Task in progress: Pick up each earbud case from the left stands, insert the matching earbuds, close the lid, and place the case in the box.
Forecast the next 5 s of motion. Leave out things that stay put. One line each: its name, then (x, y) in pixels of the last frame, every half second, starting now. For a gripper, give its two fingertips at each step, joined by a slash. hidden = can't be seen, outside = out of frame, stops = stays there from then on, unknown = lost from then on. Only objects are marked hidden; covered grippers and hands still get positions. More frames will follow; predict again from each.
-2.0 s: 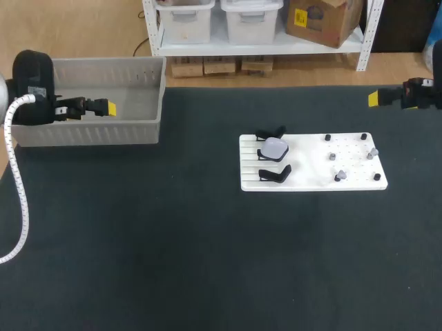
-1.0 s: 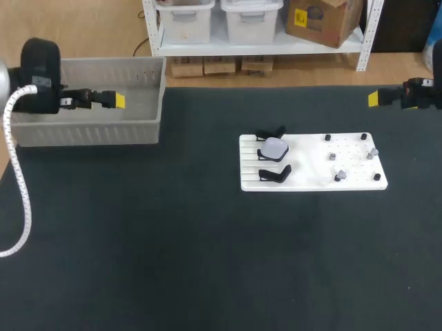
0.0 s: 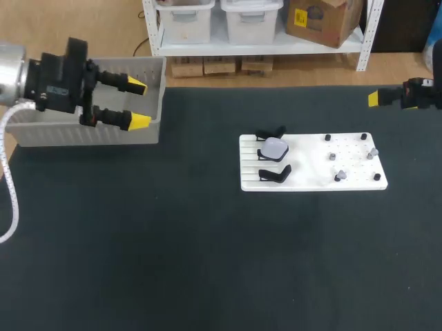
robot's left gripper: (146, 91)/(149, 121) (159, 90)/(155, 118) (178, 100)/(172, 129) (210, 109)/(202, 138) (238, 121)/(230, 148) (249, 135)/(245, 161) (246, 139)/(245, 157) (250, 139)/(249, 159) (257, 139)/(255, 157) (260, 140)/(259, 153) (263, 143)/(262, 155)

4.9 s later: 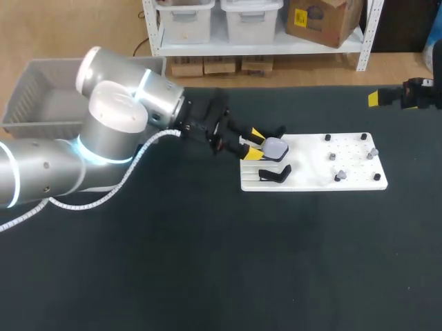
lavender earbud case: (274, 148) (274, 148) (274, 148) (275, 148) (275, 148) (272, 137) (271, 126) stops
robot's left gripper: (263, 142)/(261, 155) (267, 145)/(266, 156) (271, 146)/(269, 157) (273, 147)/(272, 156) (274, 149)/(274, 155) (274, 136)/(274, 143) (273, 126)/(272, 134) stops
robot's right gripper: (371, 102)/(402, 105) (371, 102)/(402, 105) (371, 102)/(402, 105) (371, 102)/(402, 105) (371, 102)/(402, 105) (371, 102)/(402, 105) (371, 102)/(402, 105) (371, 102)/(402, 105) (371, 102)/(402, 105) (358, 111)/(387, 110) (314, 137)/(344, 130)

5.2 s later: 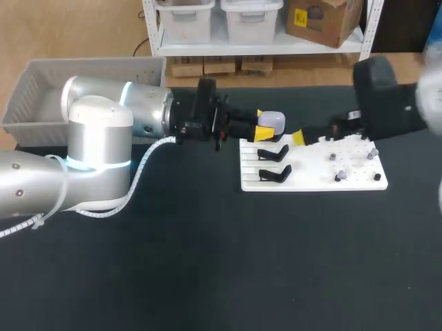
robot's right gripper: (295, 141)/(325, 134) (273, 138)/(304, 135) (267, 135)/(298, 134) (273, 129)/(303, 130) (279, 111)/(311, 111) (313, 116)/(346, 107) (344, 136)/(382, 120) (353, 147)/(392, 131) (353, 146)/(392, 131) (357, 157)/(394, 141) (366, 158)/(384, 149)

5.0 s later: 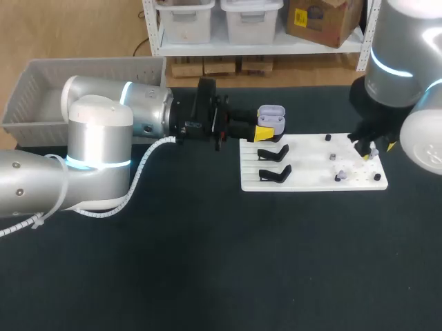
lavender earbud case: (271, 121) (271, 121) (271, 121) (271, 121) (271, 121) (271, 121) (271, 121) (271, 121) (275, 122) (282, 127) (285, 129)
lavender earbud: (374, 152) (374, 152) (374, 152) (374, 152) (374, 152) (375, 151) (376, 150) (375, 150) (365, 140) (356, 127) (351, 127)
robot's left gripper: (274, 122)/(273, 131) (274, 122)/(273, 131) (274, 122)/(273, 131) (274, 122)/(273, 131) (274, 122)/(273, 131) (274, 122)/(273, 131) (274, 122)/(273, 131) (274, 122)/(273, 131) (274, 124)/(273, 133) (286, 130)/(286, 139) (287, 131)/(286, 140)
robot's right gripper: (366, 158)/(384, 149) (367, 160)/(383, 153) (369, 159)/(382, 154) (371, 158)/(381, 154) (372, 158)/(379, 155) (372, 154)/(379, 151) (374, 156)/(382, 153) (374, 155)/(382, 153) (353, 144)/(363, 143) (352, 131)/(362, 131) (353, 129)/(363, 129)

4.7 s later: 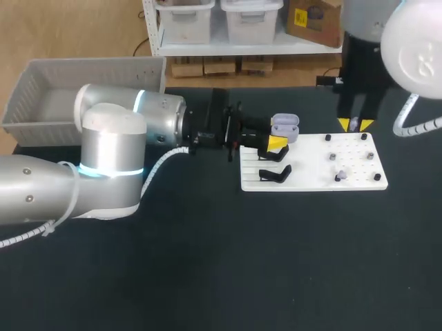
lavender earbud: (354, 125) (350, 128) (338, 128) (309, 127) (307, 125) (298, 123) (291, 122) (288, 121) stops
robot's right gripper: (350, 128)/(359, 129) (354, 129)/(364, 130) (334, 131)/(343, 133) (306, 130)/(315, 133) (304, 128)/(312, 131) (295, 126)/(303, 130) (291, 125)/(299, 129) (287, 122)/(295, 126) stops

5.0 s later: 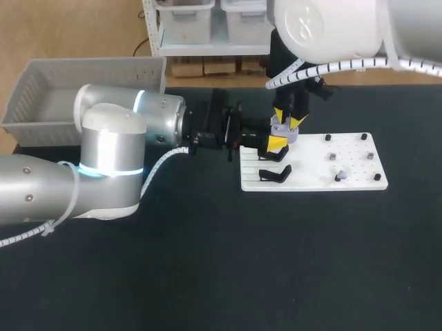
robot's right gripper: (286, 125)/(293, 129) (286, 126)/(293, 130) (275, 120)/(292, 129) (289, 140)/(308, 147) (310, 161)/(334, 169) (318, 164)/(352, 181) (315, 164)/(359, 185) (319, 168)/(363, 183) (338, 178)/(361, 184) (335, 177)/(351, 182) (337, 177)/(350, 181)

